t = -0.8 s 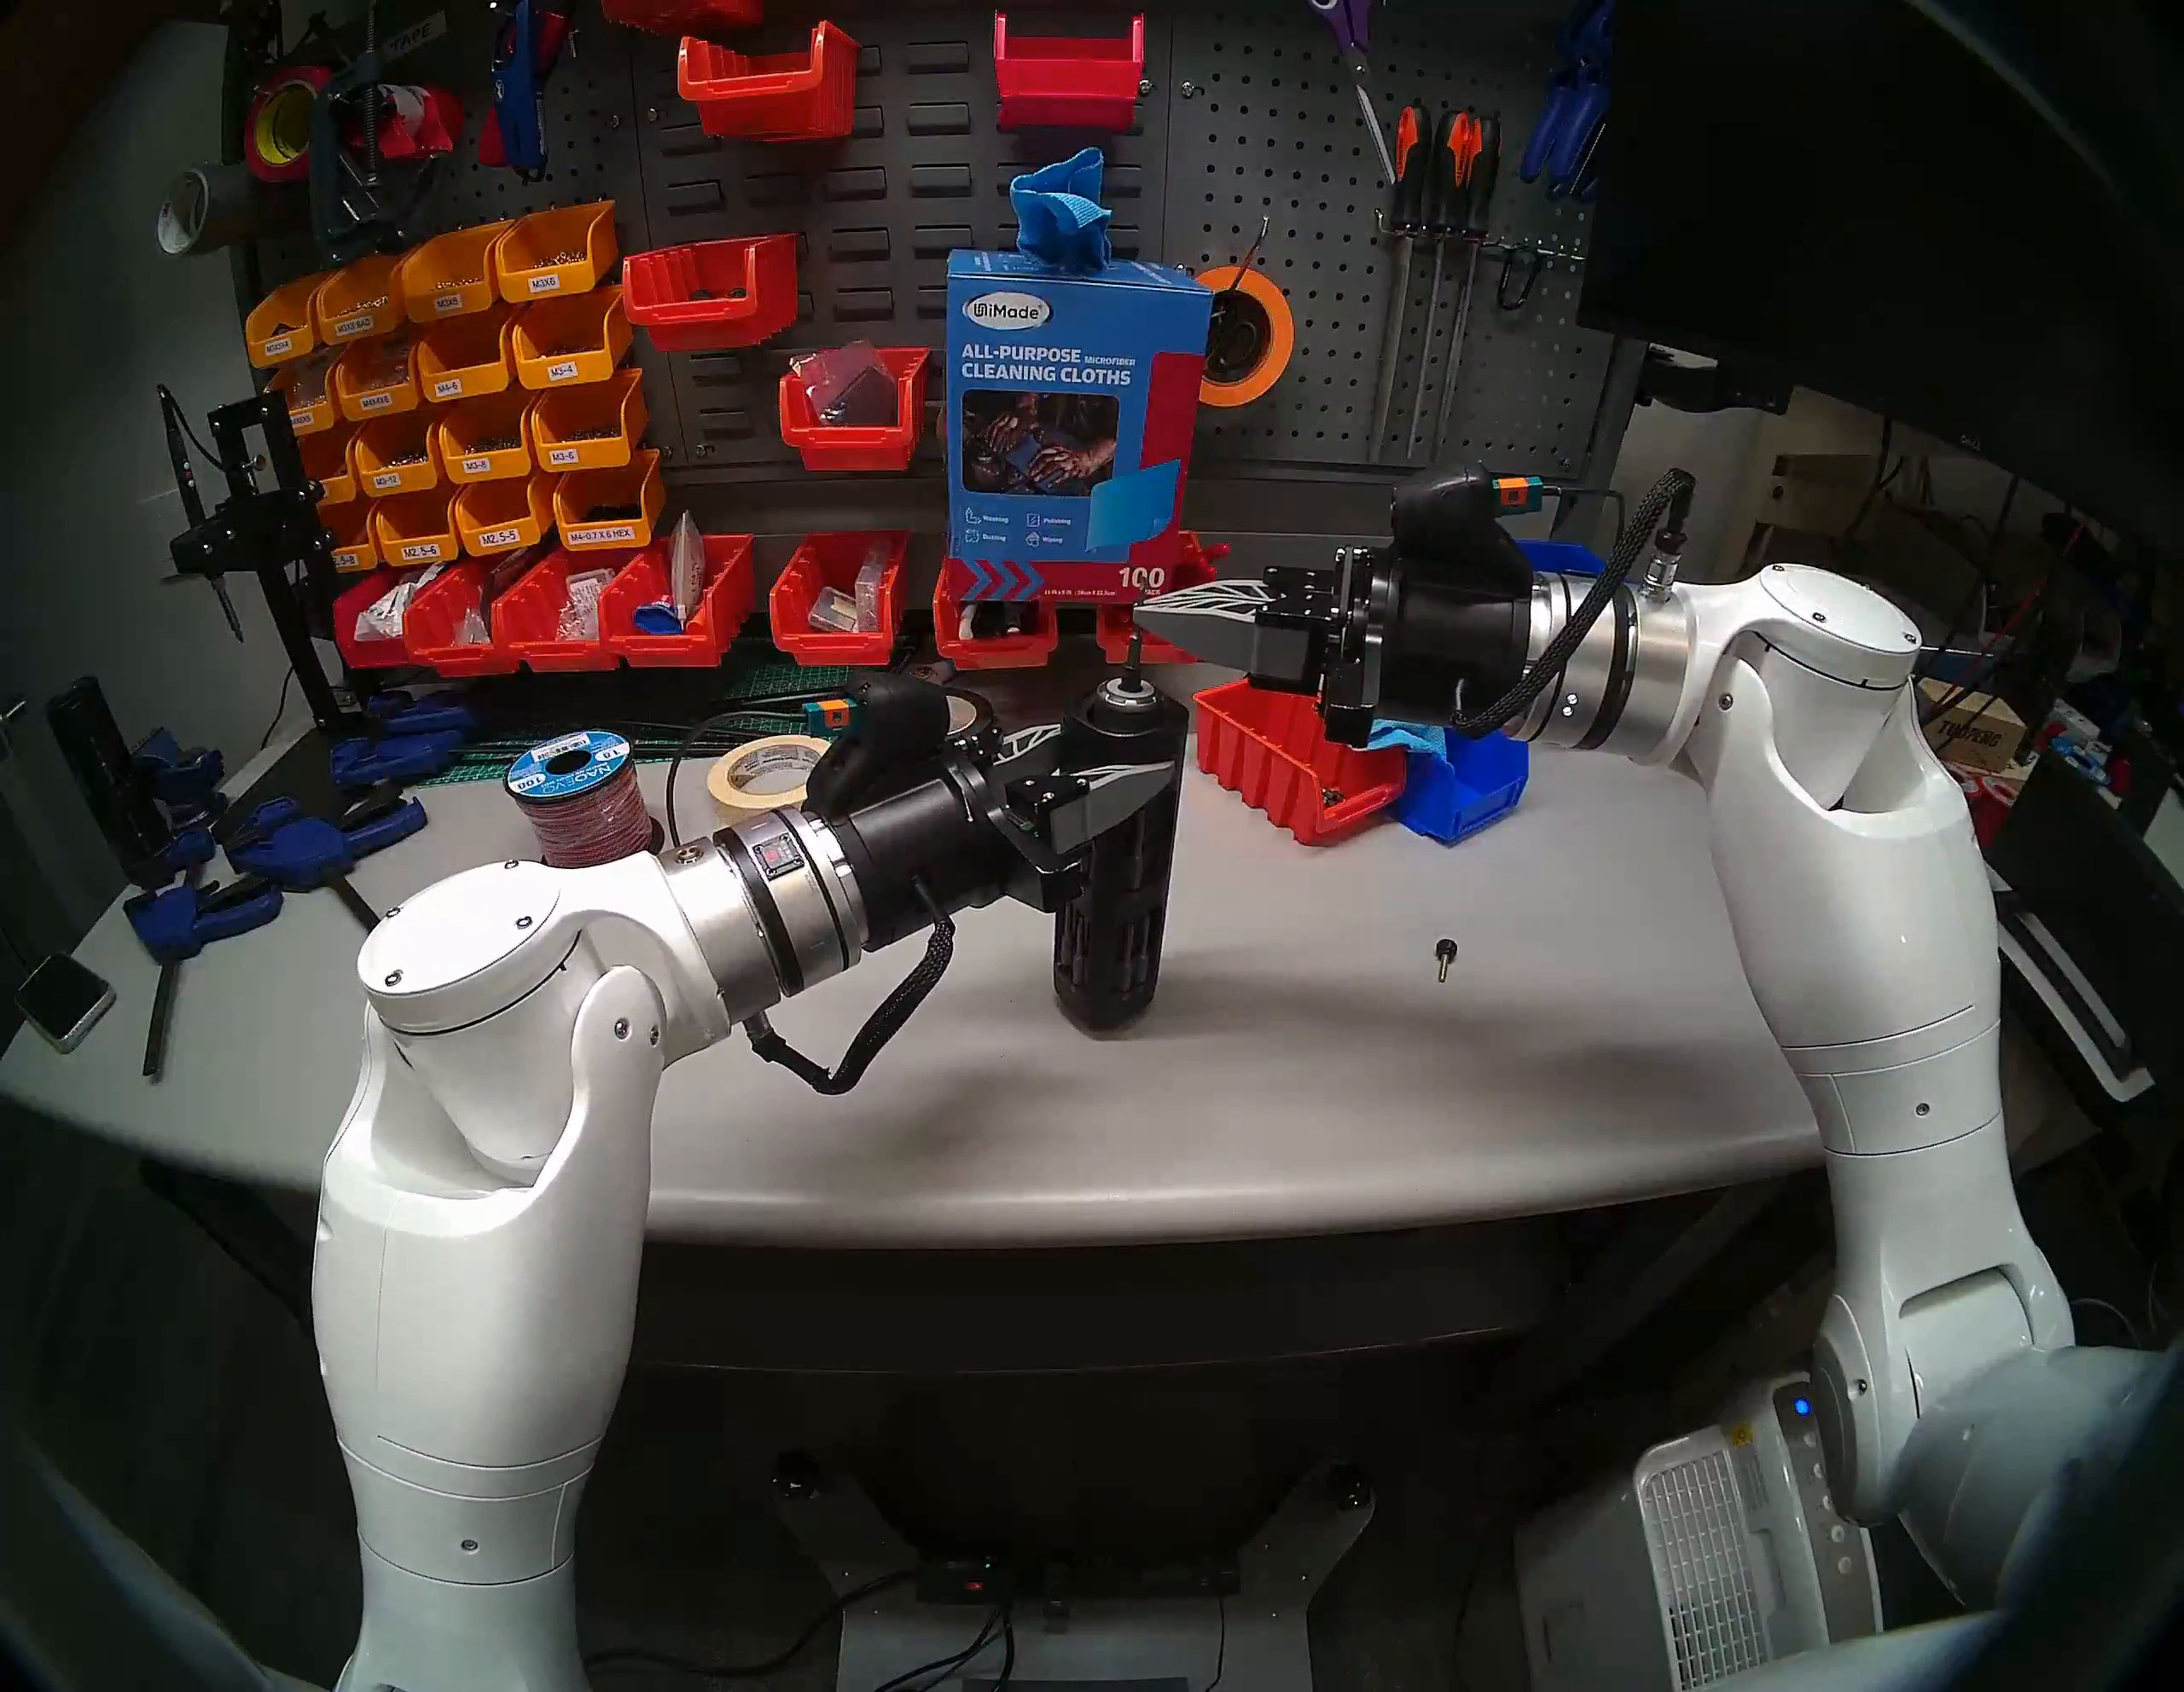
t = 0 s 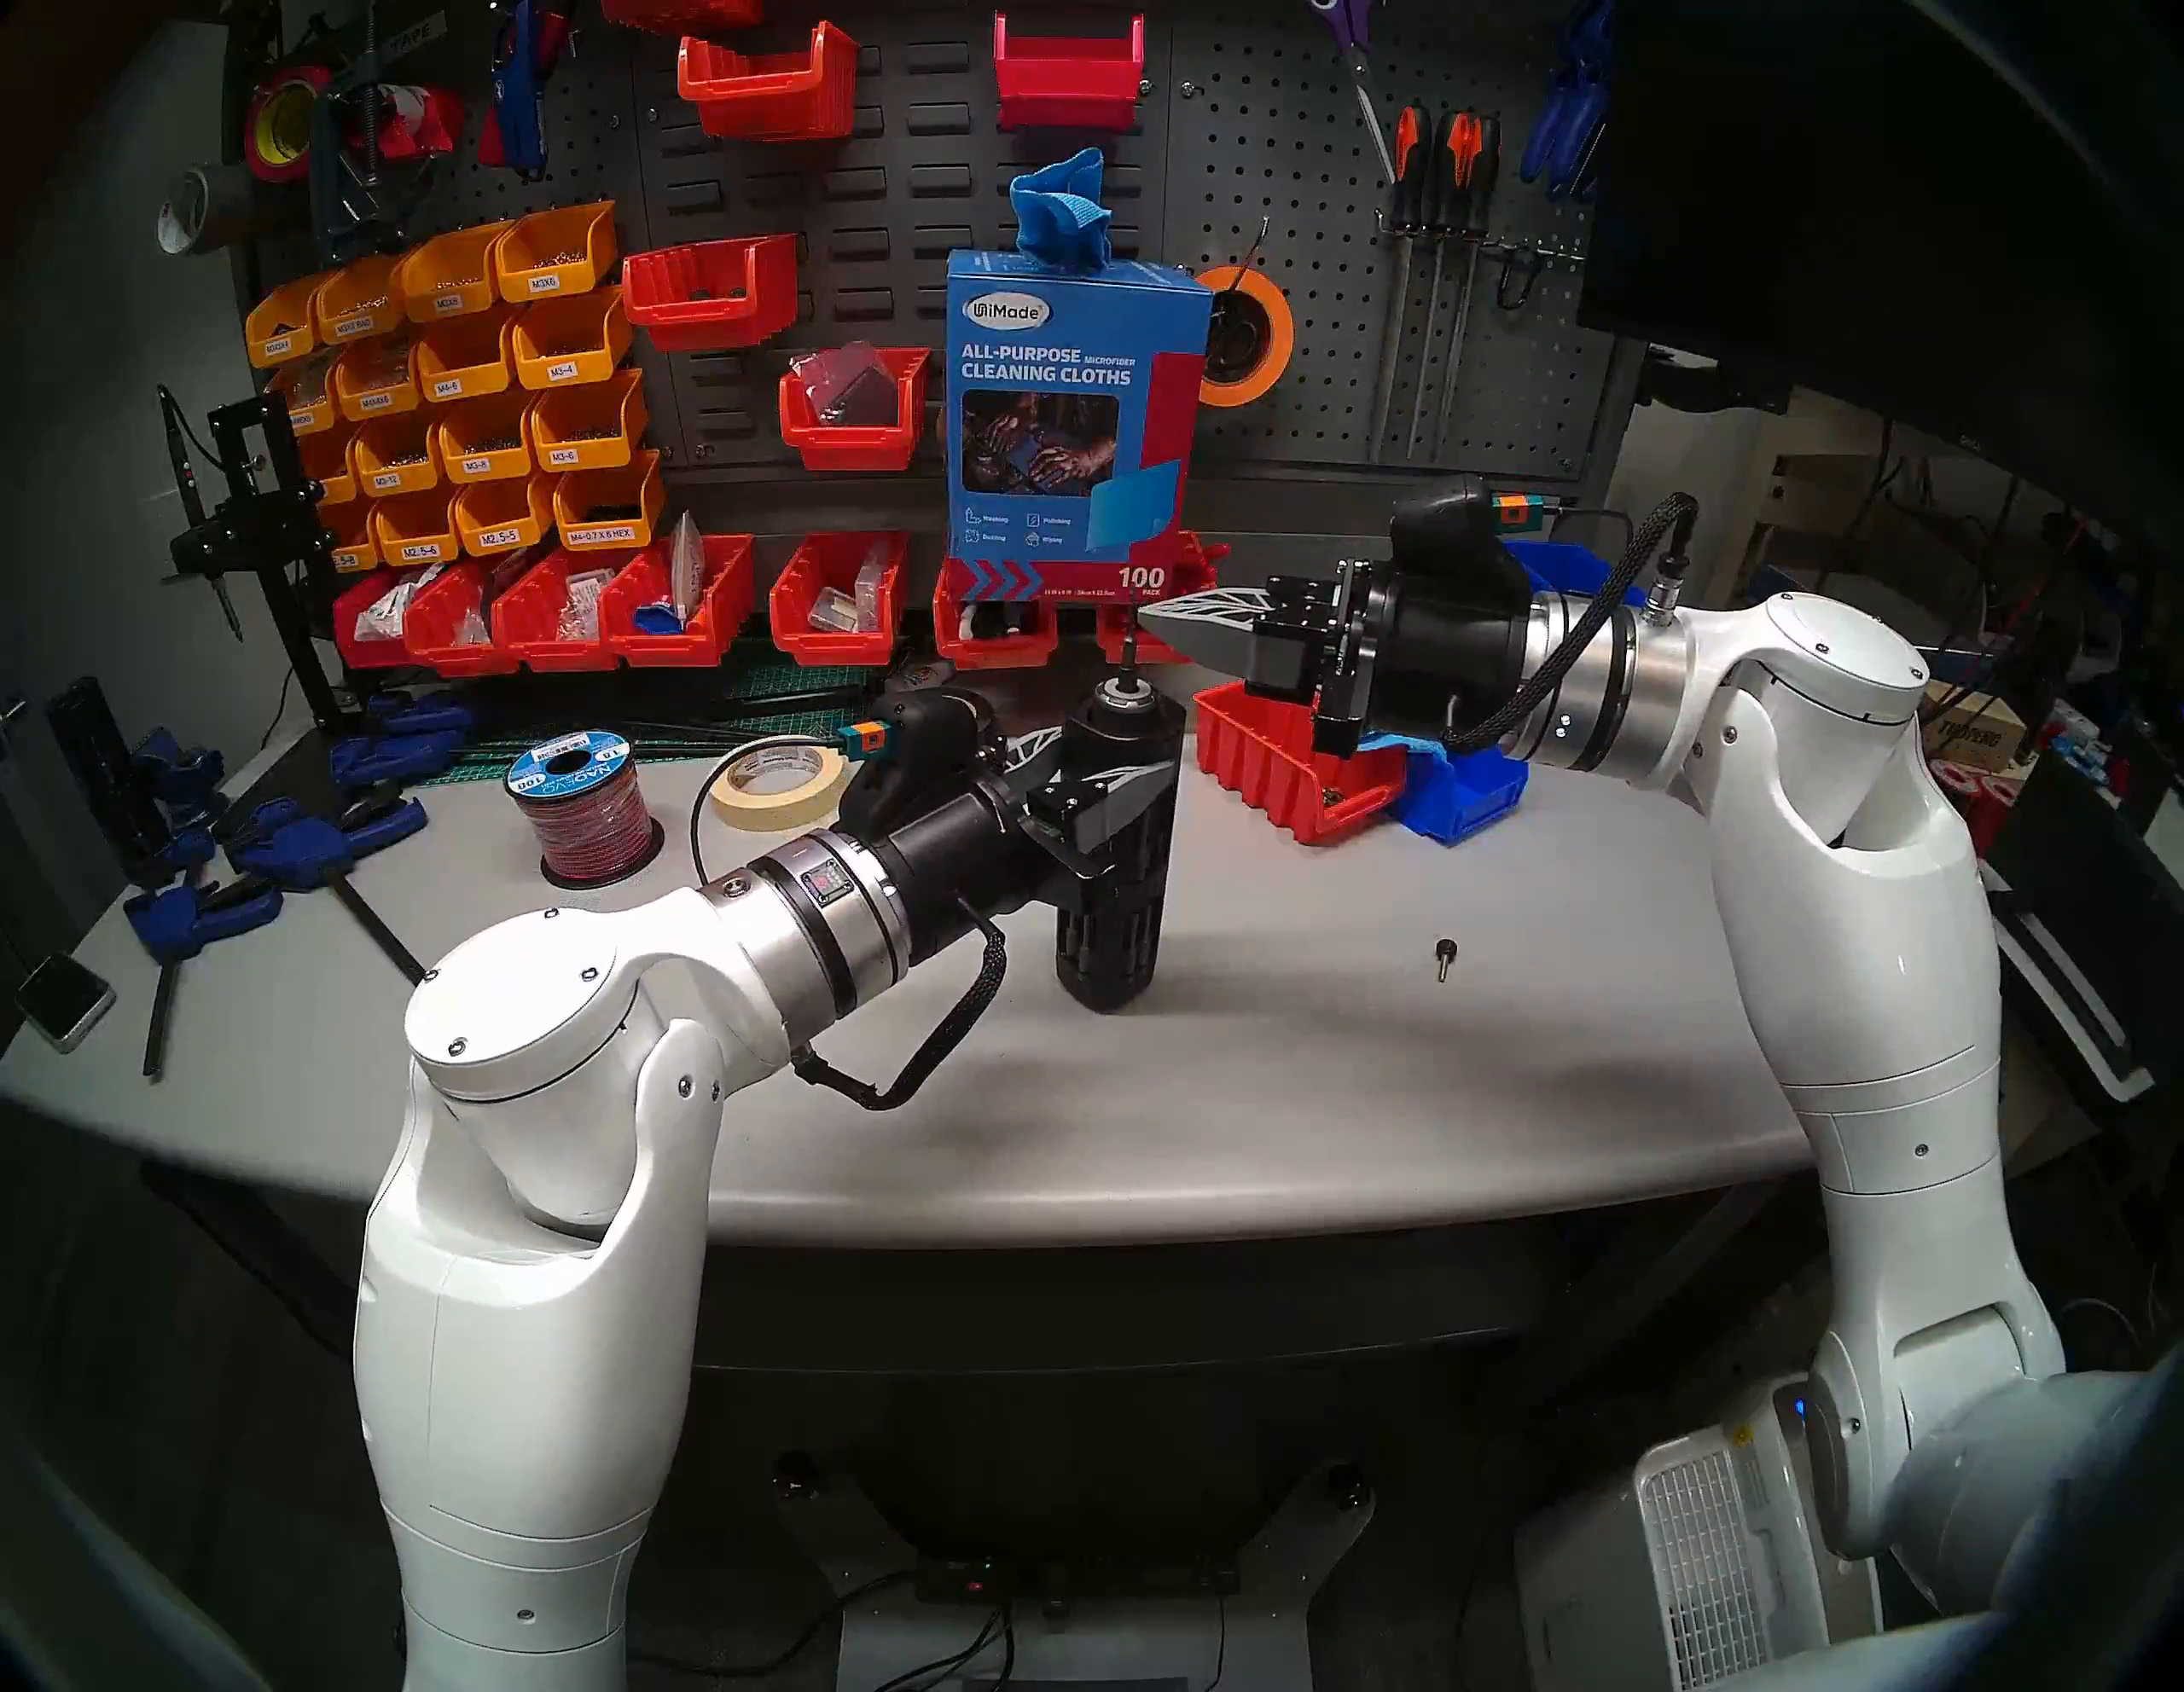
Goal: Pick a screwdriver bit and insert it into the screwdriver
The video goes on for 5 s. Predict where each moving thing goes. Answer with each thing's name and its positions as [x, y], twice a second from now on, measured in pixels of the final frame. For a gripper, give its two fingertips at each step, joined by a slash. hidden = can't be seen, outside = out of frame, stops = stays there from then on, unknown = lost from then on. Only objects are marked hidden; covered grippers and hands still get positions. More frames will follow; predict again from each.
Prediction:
robot's left gripper: [1055, 762]/[1098, 782] [1031, 762]/[1074, 782] [1034, 770]/[1075, 790] [1036, 774]/[1077, 795] [1038, 775]/[1092, 804] [1019, 780]/[1117, 834] [1008, 762]/[1104, 805] [974, 768]/[1069, 811] [914, 742]/[1011, 791] [785, 654]/[894, 689] [756, 659]/[874, 690]
robot's right gripper: [1232, 634]/[1232, 636] [1238, 642]/[1237, 644] [1256, 620]/[1255, 622] [1275, 578]/[1245, 656] [1282, 573]/[1251, 649] [1283, 573]/[1254, 651] [1280, 572]/[1251, 650] [1279, 558]/[1249, 635] [1285, 550]/[1253, 627] [1359, 540]/[1310, 606] [1418, 579]/[1350, 638]

